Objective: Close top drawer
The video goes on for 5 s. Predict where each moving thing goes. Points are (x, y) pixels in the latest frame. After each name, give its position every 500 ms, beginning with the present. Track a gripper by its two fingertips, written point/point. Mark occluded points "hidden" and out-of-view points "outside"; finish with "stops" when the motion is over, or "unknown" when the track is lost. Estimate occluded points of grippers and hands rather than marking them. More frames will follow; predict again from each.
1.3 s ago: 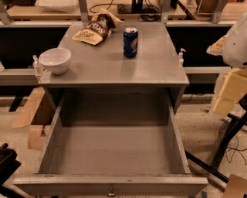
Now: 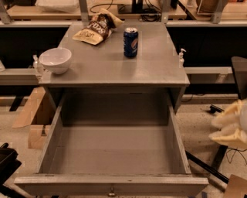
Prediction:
grey wooden drawer with knob: (113, 142) (113, 142) (113, 142) (113, 142) (113, 142) (113, 142) (113, 142) (114, 135) (115, 129) (115, 121) (115, 113)
white robot gripper with yellow fingers: (212, 122)/(210, 137) (206, 151)/(205, 158) (201, 163)/(200, 169) (190, 181)/(189, 186) (183, 190)/(183, 194) (177, 196)/(177, 196) (162, 190)/(162, 194) (161, 181)/(160, 187) (160, 178)/(160, 184) (157, 168)/(157, 173) (155, 157)/(154, 162)

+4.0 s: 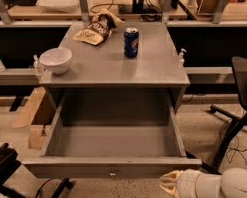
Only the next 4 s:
grey wooden drawer with knob: (115, 129) (115, 121) (115, 113) (115, 108) (115, 108) (116, 100) (116, 96) (116, 93) (116, 90)
white robot gripper with yellow fingers: (160, 178)/(160, 184) (157, 168)/(157, 173) (155, 157)/(154, 162) (153, 150)/(152, 154) (151, 144)/(150, 148) (151, 141)/(150, 145) (152, 134)/(151, 138) (154, 125)/(154, 129) (157, 117)/(156, 121)

